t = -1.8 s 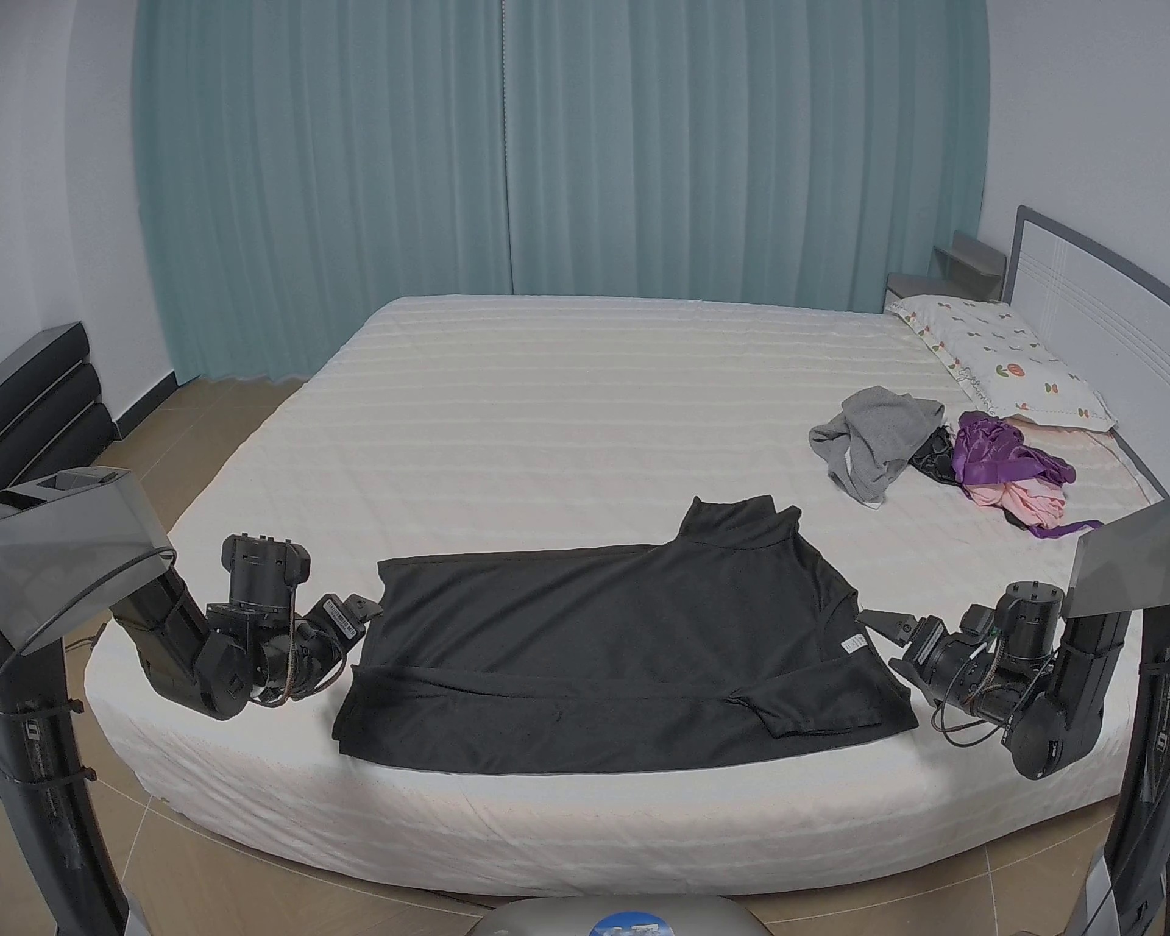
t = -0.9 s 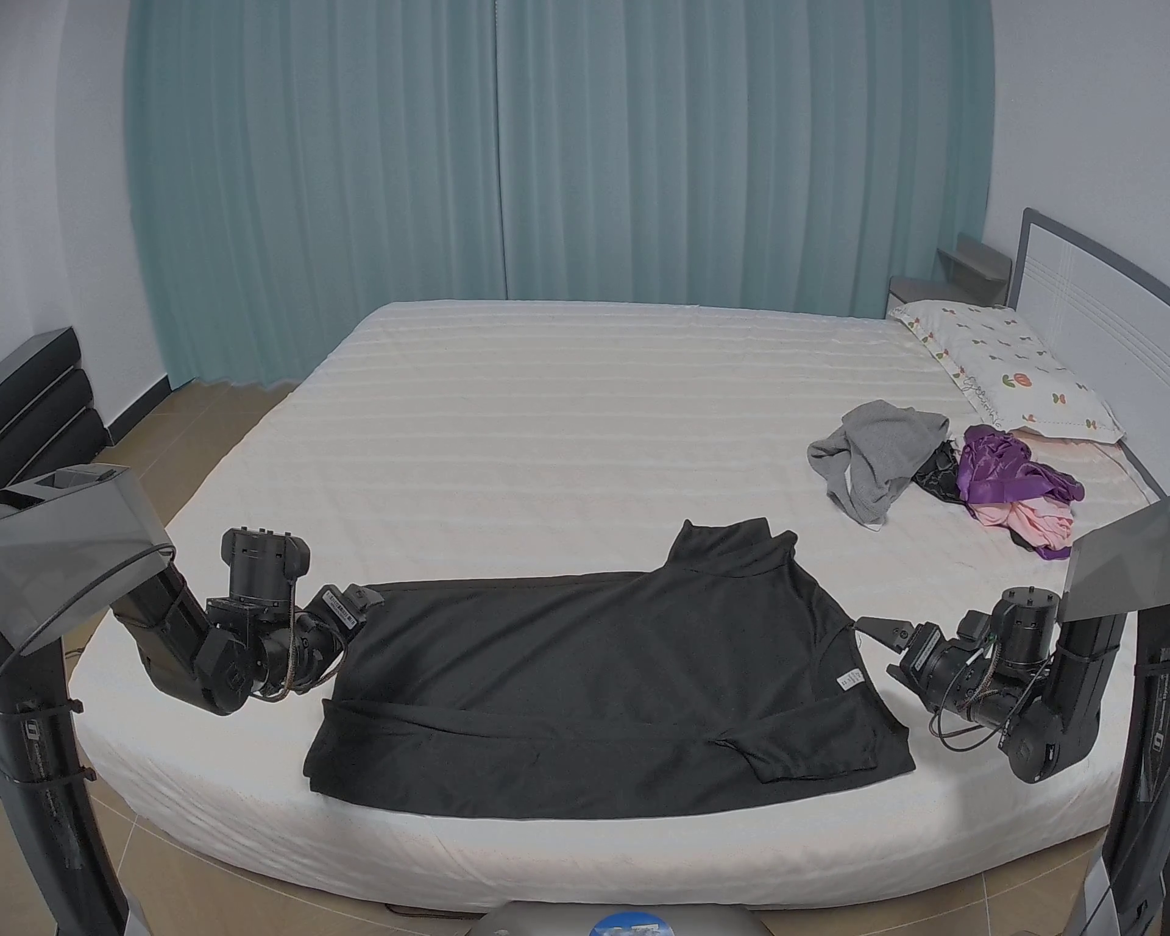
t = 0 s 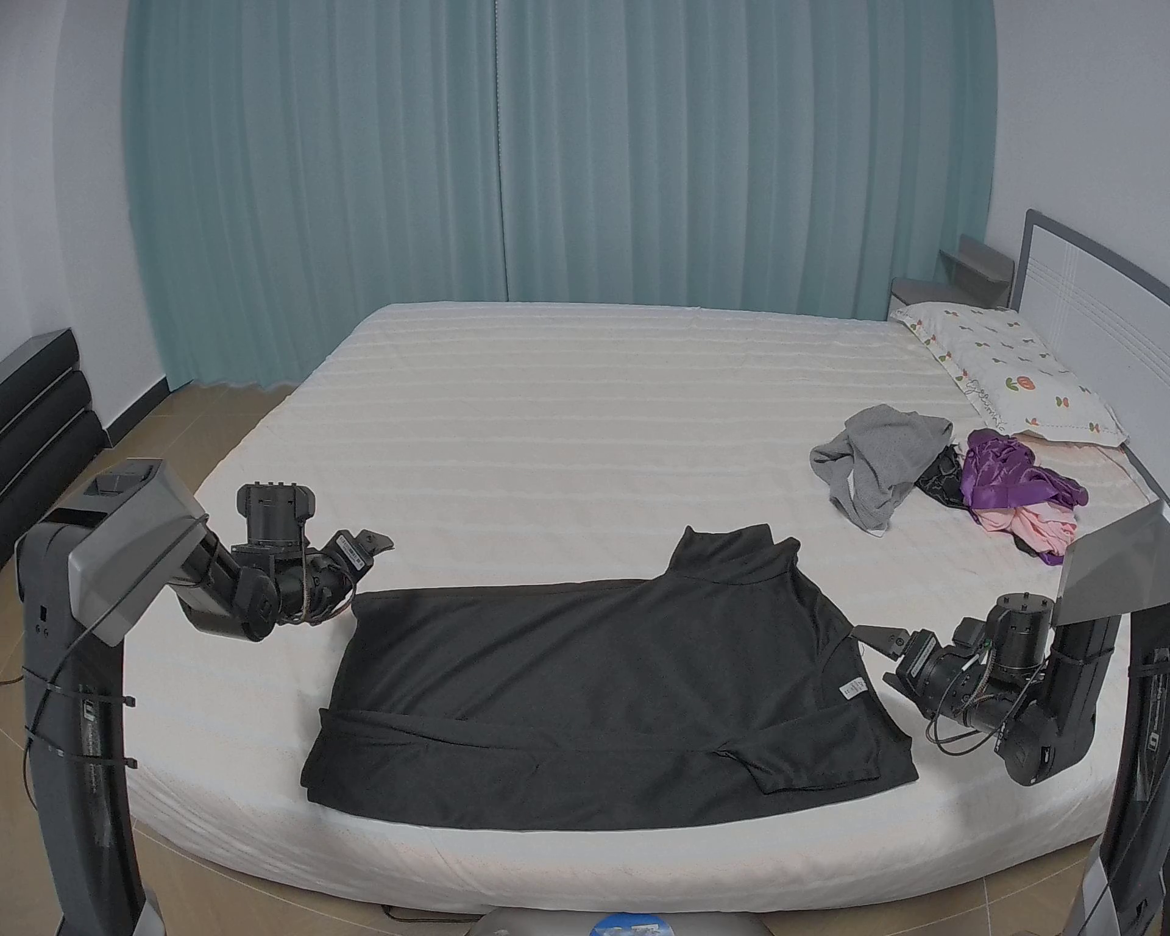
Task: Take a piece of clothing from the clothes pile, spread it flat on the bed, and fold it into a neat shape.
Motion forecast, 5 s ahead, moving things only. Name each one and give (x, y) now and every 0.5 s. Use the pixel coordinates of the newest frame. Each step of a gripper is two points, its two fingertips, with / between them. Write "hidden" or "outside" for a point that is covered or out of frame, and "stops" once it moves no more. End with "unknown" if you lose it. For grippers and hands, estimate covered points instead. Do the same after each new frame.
robot's left gripper: (343, 596)/(390, 547) (346, 606)/(393, 563) (354, 604)/(383, 578) (351, 578)/(354, 575) (352, 572)/(355, 569) (353, 573)/(356, 570) (353, 574)/(356, 571) (353, 574)/(356, 571) (349, 564)/(352, 560) (342, 553)/(345, 549) (340, 553)/(343, 549)
robot's right gripper: (855, 633)/(886, 677) (852, 639)/(883, 683) (851, 641)/(882, 685) (854, 630)/(885, 673) (834, 598)/(867, 642) (791, 559)/(840, 590) (764, 544)/(818, 566) (784, 558)/(790, 560) (803, 550)/(807, 551) (819, 533)/(822, 534) (828, 524)/(831, 526)

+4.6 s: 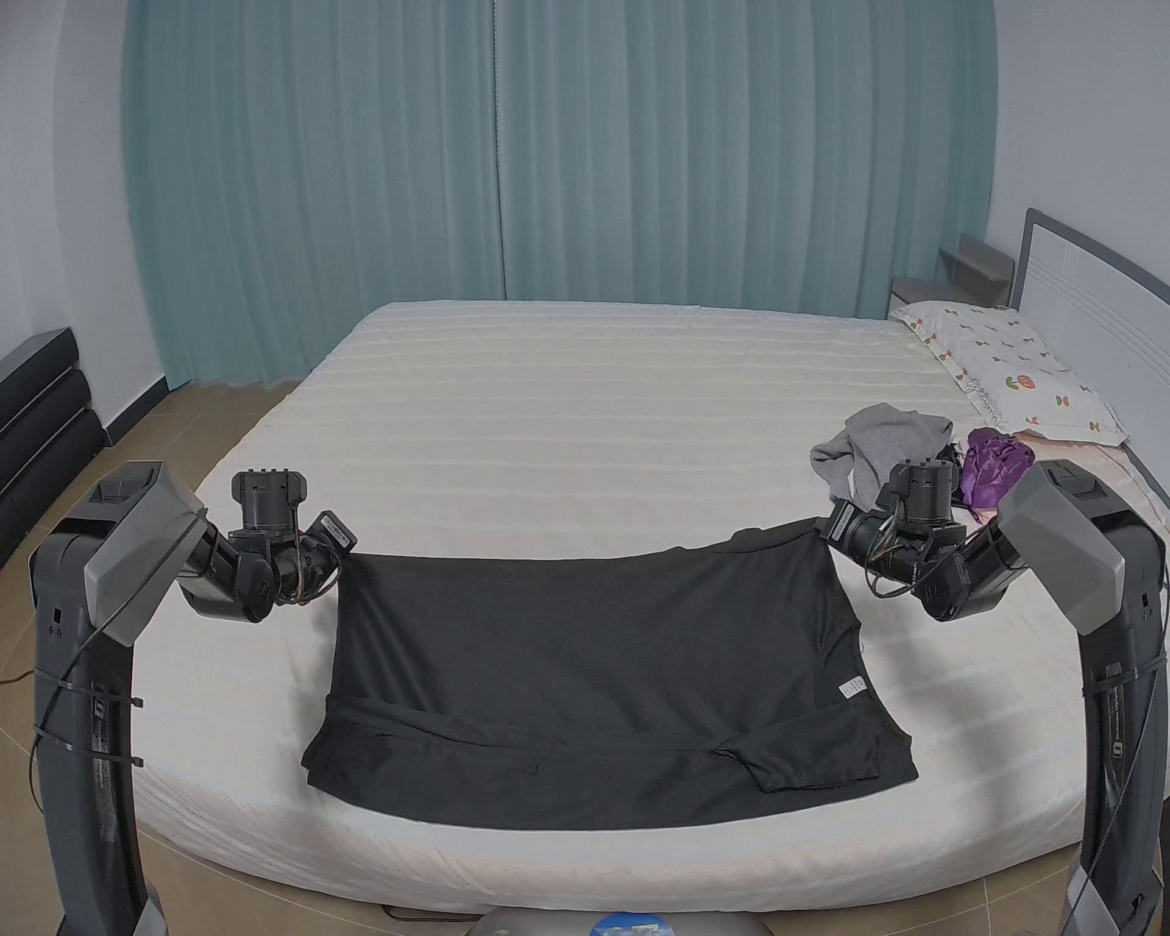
black long-sleeve shirt: (611, 680) (610, 684) (609, 691) (611, 705) (612, 719) (612, 729) stops
robot's left gripper: (341, 553)/(344, 549) (340, 553)/(343, 550) (338, 562)/(342, 559) (333, 580)/(337, 576) (327, 619)/(331, 616) (323, 657)/(328, 655) (322, 673)/(326, 671) (301, 700)/(355, 673) (305, 662)/(363, 629) (333, 663)/(381, 638) (340, 643)/(343, 641)
robot's right gripper: (820, 526)/(823, 528) (830, 525)/(833, 527) (833, 551)/(836, 553) (846, 582)/(848, 584) (857, 631)/(860, 634) (870, 673)/(872, 674) (876, 692)/(878, 694) (857, 688)/(891, 706) (848, 635)/(890, 666) (849, 631)/(886, 667) (847, 639)/(884, 674)

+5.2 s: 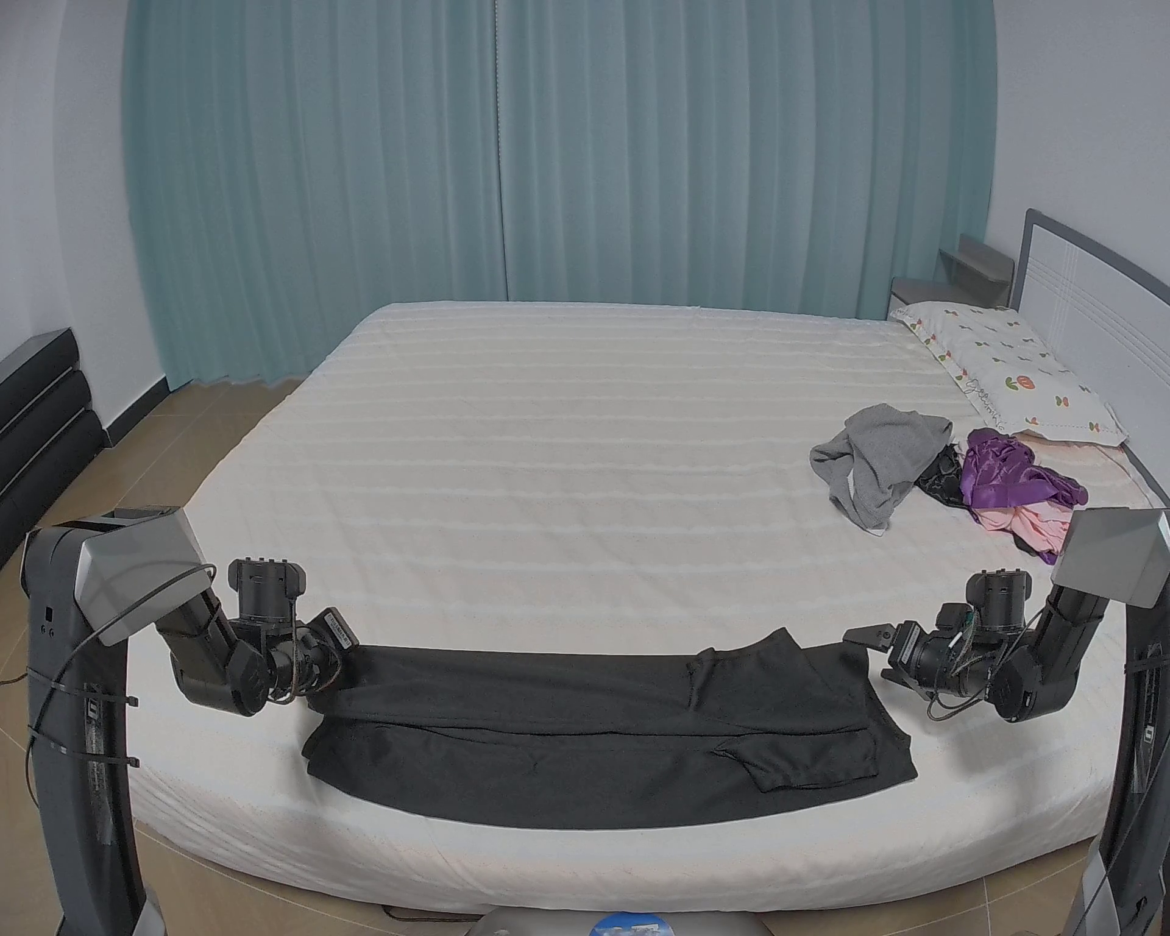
black long-sleeve shirt: (611, 735) (611, 735) (611, 734) (611, 732) (611, 731) (611, 729) (612, 714) stops
robot's left gripper: (339, 644)/(342, 642) (340, 645)/(343, 643) (340, 645)/(343, 642) (340, 646)/(343, 644) (315, 667)/(367, 627) (292, 701)/(341, 652) (297, 731)/(348, 683) (307, 741)/(363, 696) (320, 732)/(324, 729) (309, 747)/(312, 745) (309, 749)/(312, 747)
robot's right gripper: (846, 637)/(884, 673) (840, 625)/(878, 658) (854, 637)/(857, 639) (859, 627)/(861, 630) (844, 610)/(879, 651) (866, 638)/(897, 683) (867, 653)/(895, 702) (865, 661)/(893, 710) (871, 666)/(904, 714) (873, 692)/(912, 739) (858, 733)/(902, 775)

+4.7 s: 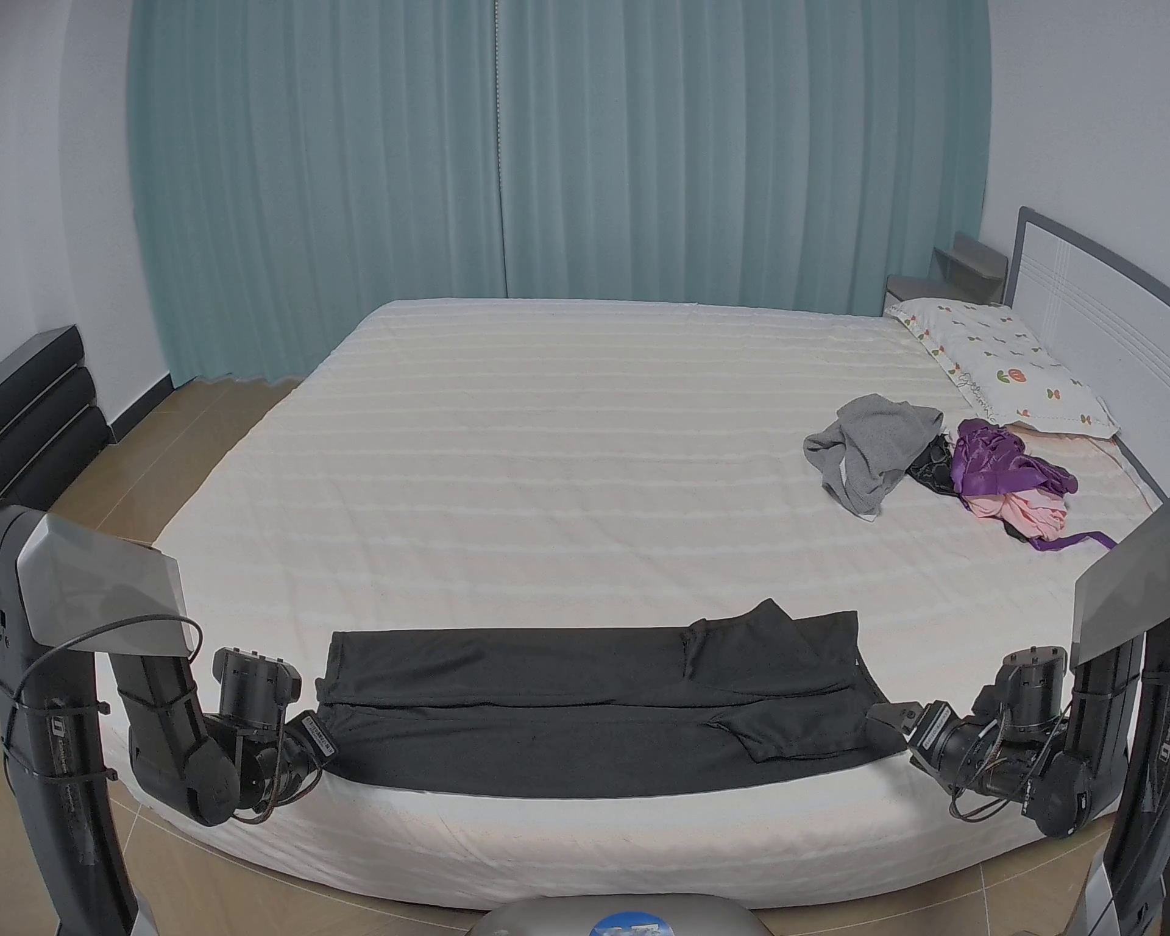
robot's left gripper: (308, 749)/(312, 747) (309, 749)/(312, 746) (310, 748)/(313, 746) (303, 737)/(306, 735) (294, 745)/(298, 743) (290, 768)/(318, 753) (267, 747)/(326, 705) (289, 673)/(339, 622) (329, 643)/(383, 608) (328, 654)/(381, 621) (339, 628)/(342, 626)
robot's right gripper: (873, 713)/(913, 758) (847, 737)/(893, 778) (846, 737)/(863, 752) (860, 741)/(863, 743) (869, 765)/(872, 767) (853, 775)/(886, 797) (845, 728)/(890, 769) (847, 716)/(886, 763) (846, 718)/(883, 765) stops

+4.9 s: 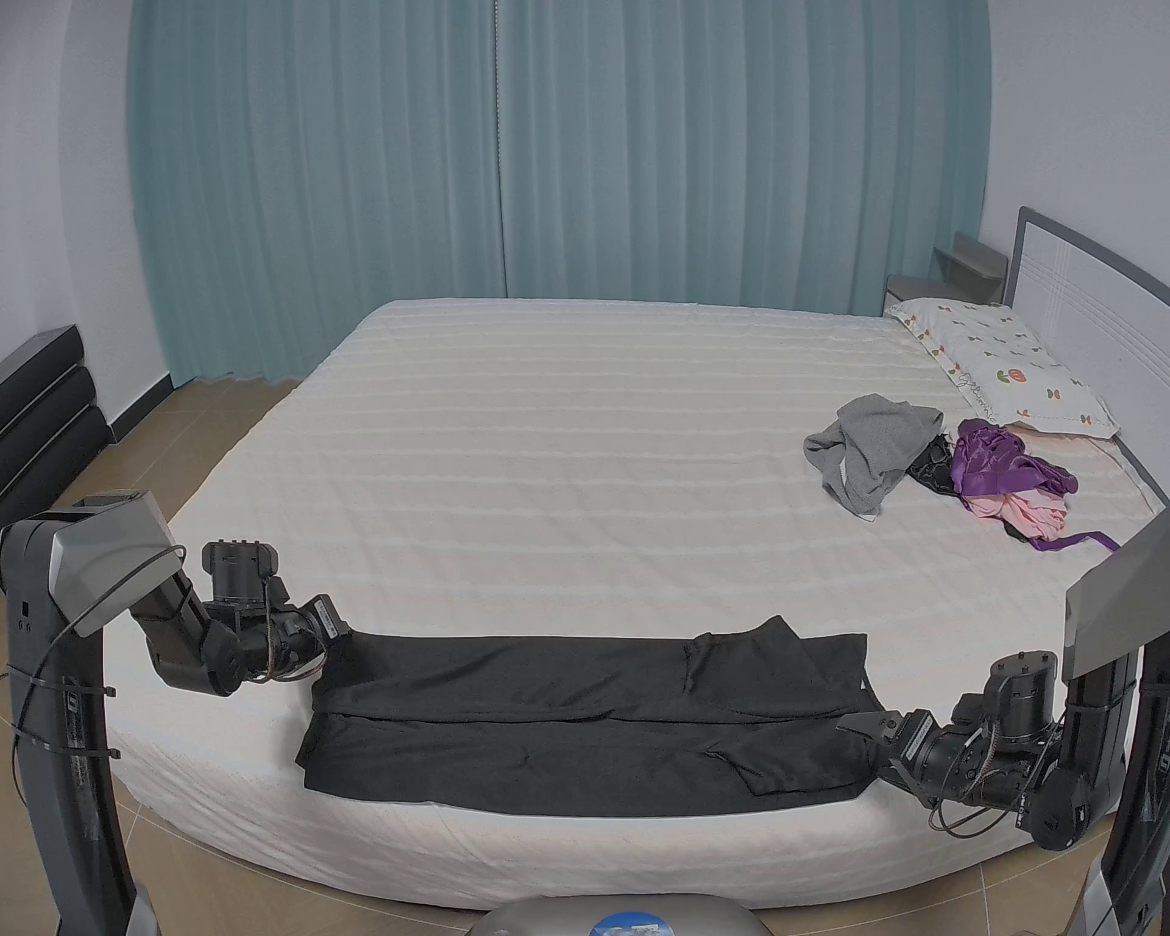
robot's left gripper: (343, 631)/(346, 629) (335, 618)/(338, 615) (335, 617)/(338, 614) (315, 642)/(361, 603) stops
robot's right gripper: (843, 724)/(881, 771) (842, 725)/(880, 773) (842, 720)/(880, 768) (834, 666)/(875, 705) (860, 681)/(903, 717) (817, 724)/(864, 754) (814, 737)/(864, 766) (814, 741)/(865, 769) (847, 763)/(849, 765) (858, 769)/(861, 771) (864, 775)/(868, 778)

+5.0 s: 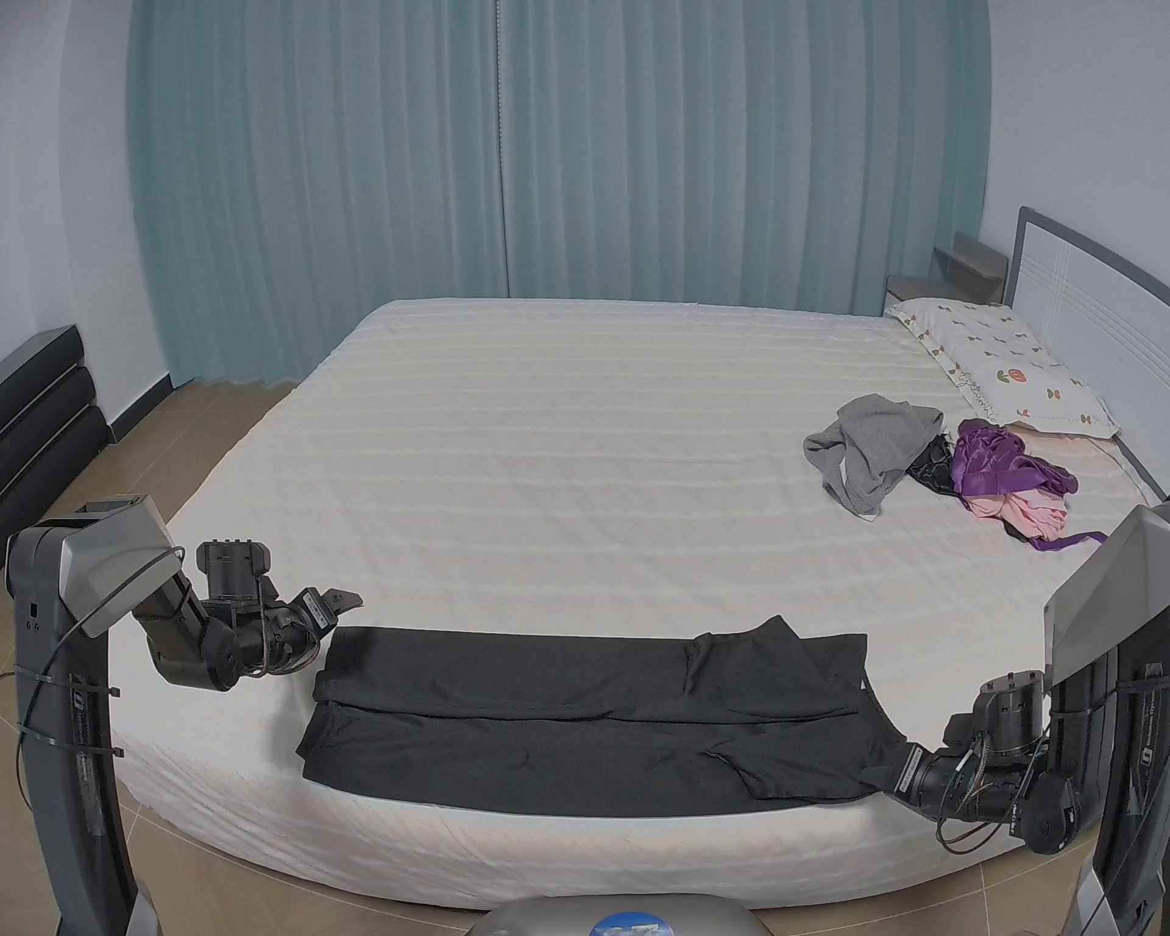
robot's left gripper: (312, 644)/(358, 603) (312, 644)/(358, 603) (311, 643)/(357, 602) (312, 643)/(356, 600) (312, 642)/(356, 598) (313, 642)/(357, 598) (307, 641)/(350, 597) (292, 672)/(335, 624) (291, 737)/(345, 704) (296, 759)/(355, 735) (294, 766)/(354, 746)
robot's right gripper: (864, 775)/(868, 778) (845, 730)/(893, 757) (853, 687)/(899, 717) (831, 696)/(877, 726) (820, 711)/(856, 732) (854, 712)/(856, 713) (844, 699)/(873, 718) (844, 675)/(879, 718) stops

